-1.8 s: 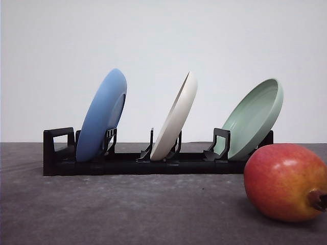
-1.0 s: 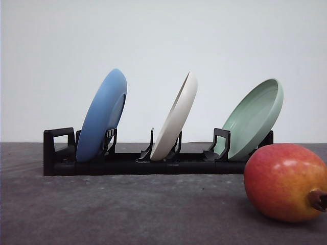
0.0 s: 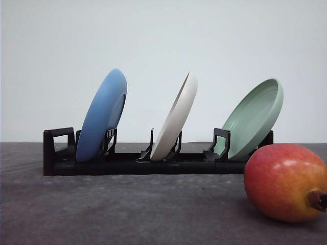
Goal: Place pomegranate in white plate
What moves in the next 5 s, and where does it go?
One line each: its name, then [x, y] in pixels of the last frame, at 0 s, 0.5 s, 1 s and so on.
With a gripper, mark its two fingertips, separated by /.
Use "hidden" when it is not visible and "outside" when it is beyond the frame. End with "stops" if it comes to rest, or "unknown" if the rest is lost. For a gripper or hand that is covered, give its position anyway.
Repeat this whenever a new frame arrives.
white plate: [175, 117] [175, 117] [175, 117] [174, 100] [173, 78] [172, 57] [112, 15] [85, 83] [85, 185] [93, 207] [95, 207]
robot's left gripper: outside [99, 44]/[122, 14] [177, 72]/[204, 57] [193, 101]/[215, 95] [204, 98]/[204, 98] [200, 21]/[200, 21] outside [126, 29]/[126, 29] [124, 230]/[124, 230] [145, 229]/outside [144, 105]/[190, 112]

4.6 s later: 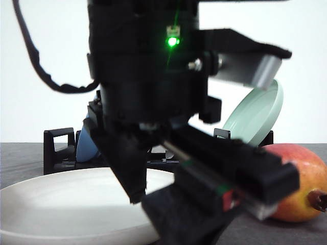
red pomegranate: [287, 182] [287, 182] [287, 182] [287, 182] [289, 180] [204, 144] [121, 150] [101, 170] [98, 173] [97, 174] [98, 176]
robot's left gripper: [150, 226]/outside [134, 56]/[180, 45] outside outside outside outside outside outside stops
robot's right gripper: outside outside [277, 89]/[322, 118] [248, 159]/[294, 176] [264, 198]/[290, 204] [169, 130]/[194, 139] [78, 179]/[109, 184] [58, 180]/[118, 189] [65, 138]/[124, 155] outside/[230, 6] outside

